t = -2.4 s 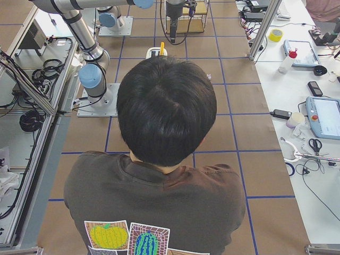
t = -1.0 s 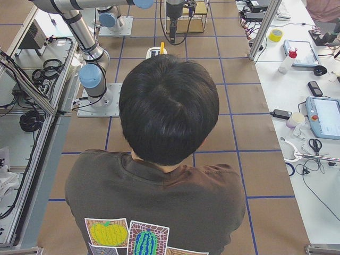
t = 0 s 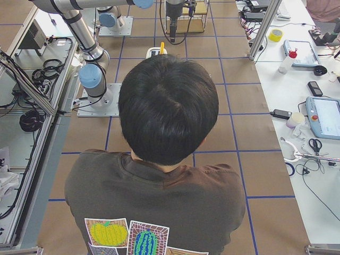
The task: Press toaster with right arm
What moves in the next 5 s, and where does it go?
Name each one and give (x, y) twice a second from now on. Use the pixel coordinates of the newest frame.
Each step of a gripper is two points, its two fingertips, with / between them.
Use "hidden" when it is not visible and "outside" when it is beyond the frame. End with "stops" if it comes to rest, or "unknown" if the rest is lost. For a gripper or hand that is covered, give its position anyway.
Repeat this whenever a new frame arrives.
robot gripper: (173, 43)/(173, 41) (172, 42)/(172, 41) (171, 42)/(171, 40) (171, 47)/(171, 46) (170, 49)/(170, 48) (169, 51)/(169, 50) (166, 59)/(166, 57) (163, 65)/(163, 64) (160, 72)/(160, 71) (157, 76)/(157, 75) (156, 78)/(156, 77)

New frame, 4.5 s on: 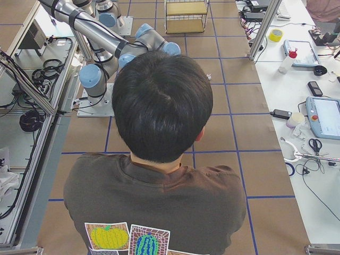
robot gripper: (157, 76)/(157, 75) (156, 78)/(156, 77) (155, 80)/(155, 79) (155, 82)/(155, 81) (155, 85)/(155, 84) (156, 87)/(156, 86) (158, 87)/(158, 86) (164, 82)/(164, 81) (167, 75)/(167, 74) (168, 67)/(168, 66) (168, 60)/(168, 59)

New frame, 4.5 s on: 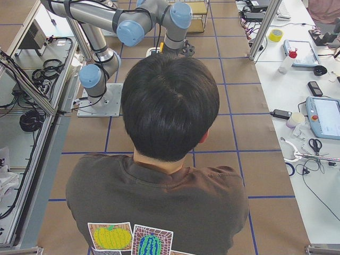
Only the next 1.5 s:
robot gripper: (168, 66)/(168, 65) (168, 60)/(168, 59) (169, 53)/(169, 52) (169, 46)/(169, 45)

